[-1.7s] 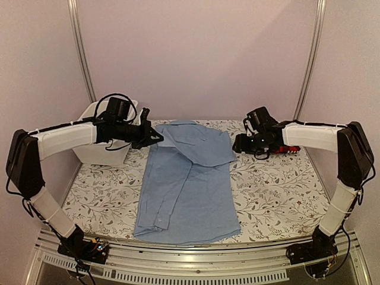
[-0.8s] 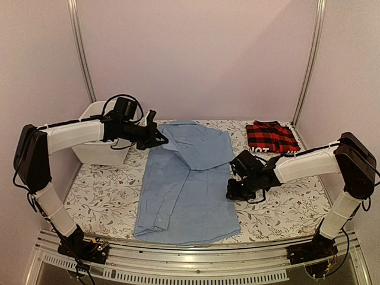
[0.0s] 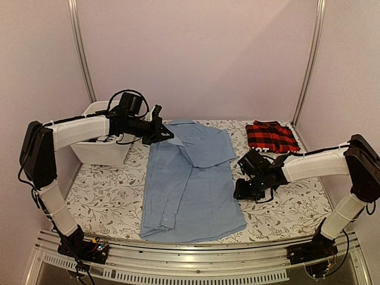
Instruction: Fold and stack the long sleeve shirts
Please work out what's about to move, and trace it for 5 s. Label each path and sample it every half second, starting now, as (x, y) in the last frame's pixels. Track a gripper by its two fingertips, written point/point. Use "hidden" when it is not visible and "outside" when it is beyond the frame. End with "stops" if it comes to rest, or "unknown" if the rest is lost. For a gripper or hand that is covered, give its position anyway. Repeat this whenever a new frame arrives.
light blue long sleeve shirt: (191, 182) (191, 182) (190, 181) (189, 180) (183, 177) (178, 177) (176, 176) (175, 176) (174, 177) (174, 179) (175, 181)
robot's left gripper: (173, 137)/(173, 137) (176, 134)/(176, 134) (177, 129)/(177, 129) (175, 104)/(175, 104) (147, 94)/(147, 94) (129, 88)/(129, 88) (127, 78)/(127, 78) (127, 70)/(127, 70) (127, 75)/(127, 75) (134, 94)/(134, 94) (159, 121)/(159, 121)
robot's right gripper: (234, 196)/(243, 197) (240, 224)/(249, 224) (241, 224)/(244, 224) (233, 220)/(233, 220) (216, 222)/(216, 222) (195, 223)/(195, 223) (189, 222)/(189, 222) (184, 222)/(184, 222) (179, 223)/(179, 223) (173, 223)/(180, 222) (188, 178)/(199, 180)

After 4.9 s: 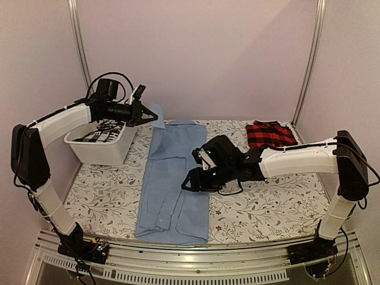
light blue long sleeve shirt: (175, 181) (175, 183) (175, 184) (175, 184) (175, 185) (175, 185) (175, 185) (176, 184) (177, 184) (187, 181) (189, 181)
robot's left gripper: (157, 117)/(157, 117) (175, 150)/(175, 150) (178, 181)/(179, 181) (181, 196)/(182, 196) (186, 200)/(186, 201) (184, 202)/(189, 203) (177, 186)/(184, 186) (167, 169)/(172, 168) (170, 166)/(174, 165) (183, 162)/(187, 161) (177, 151)/(182, 149)
robot's right gripper: (183, 187)/(194, 188) (208, 158)/(218, 160) (209, 162)/(218, 165) (208, 161)/(216, 163) (208, 163)/(217, 166) (208, 164)/(217, 167) (200, 164)/(207, 165) (185, 172)/(189, 173) (191, 170)/(194, 171) (205, 167)/(209, 168) (204, 162)/(208, 164)

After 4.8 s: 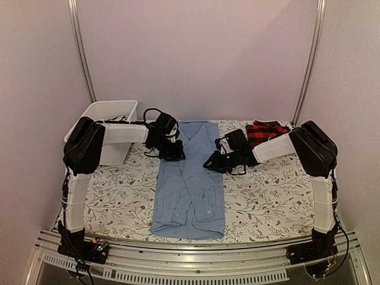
robot's left gripper: (179, 159)/(184, 158) (172, 151)/(177, 150) (165, 152)/(169, 150) (157, 166)/(162, 164) (160, 188)/(165, 187) (160, 213)/(164, 212) (158, 229)/(162, 228) (156, 223)/(163, 221) (153, 210)/(160, 208) (152, 217)/(160, 215) (156, 218)/(162, 216)
robot's right gripper: (205, 165)/(209, 167) (191, 138)/(193, 139) (190, 144)/(191, 144) (192, 141)/(194, 142) (199, 157)/(203, 159) (197, 207)/(202, 209) (204, 229)/(210, 230) (209, 220)/(217, 222) (224, 214)/(232, 217) (218, 216)/(226, 219) (218, 215)/(224, 218)

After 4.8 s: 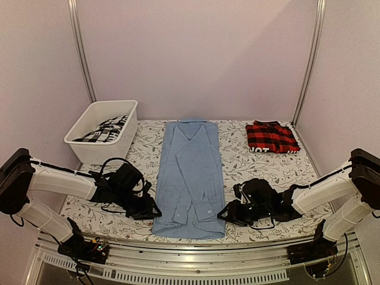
light blue long sleeve shirt: (189, 181) (190, 181) (190, 176) (190, 160) (191, 154) stops
robot's left gripper: (154, 217)/(161, 215) (158, 218)/(160, 218) (165, 204)/(165, 204) (166, 166)/(166, 166) (165, 155)/(165, 155) (166, 156)/(166, 155) (152, 149)/(164, 141) (154, 162)/(157, 160) (170, 154)/(174, 152) (173, 153)/(177, 150) (169, 149)/(175, 146)
robot's right gripper: (218, 216)/(225, 218) (221, 217)/(223, 218) (216, 205)/(216, 205) (213, 164)/(213, 164) (215, 153)/(215, 153) (214, 154)/(214, 154) (215, 145)/(225, 150) (210, 152)/(215, 154) (198, 152)/(203, 153) (204, 153)/(210, 154) (202, 147)/(210, 149)

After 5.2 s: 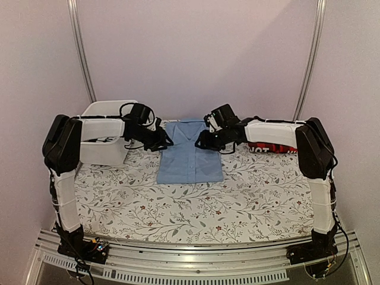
light blue long sleeve shirt: (191, 153) (191, 153) (191, 155) (192, 156) (192, 156) (191, 157) (191, 157) (191, 157) (191, 157) (191, 157) (194, 166)
robot's left gripper: (167, 147)/(172, 144) (163, 168)/(168, 164) (162, 178)/(167, 175) (159, 178)/(164, 175) (163, 176)/(168, 173) (162, 187)/(166, 185) (154, 192)/(159, 190) (154, 192)/(159, 190) (156, 191)/(160, 190) (161, 191)/(161, 191) (158, 197)/(158, 197)
robot's right gripper: (195, 146)/(203, 147) (190, 165)/(197, 166) (202, 174)/(210, 174) (213, 185)/(221, 186) (214, 171)/(221, 172) (218, 184)/(224, 186) (223, 187)/(230, 188) (221, 186)/(226, 187) (222, 186)/(223, 187) (222, 187)/(222, 187) (225, 200)/(225, 200)

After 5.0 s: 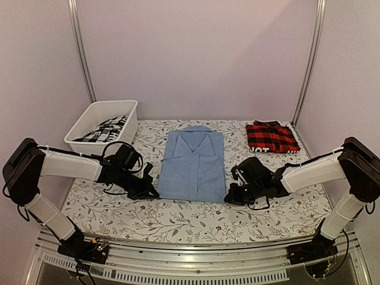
light blue long sleeve shirt: (194, 166) (192, 172) (191, 179) stops
robot's left gripper: (158, 197)/(158, 197) (152, 215)/(152, 215) (153, 216)/(153, 216) (153, 217)/(153, 217) (153, 217)/(153, 217) (154, 216)/(154, 216) (155, 216)/(155, 216) (155, 216)/(155, 216) (155, 215)/(155, 215) (154, 212)/(154, 212) (155, 191)/(155, 191)
robot's right gripper: (225, 200)/(225, 200) (224, 209)/(232, 210) (192, 166)/(195, 167) (211, 176)/(213, 178) (219, 171)/(221, 173) (219, 178)/(224, 180) (222, 218)/(228, 219) (222, 220)/(226, 221) (224, 218)/(224, 218) (223, 216)/(223, 216) (218, 182)/(218, 182)

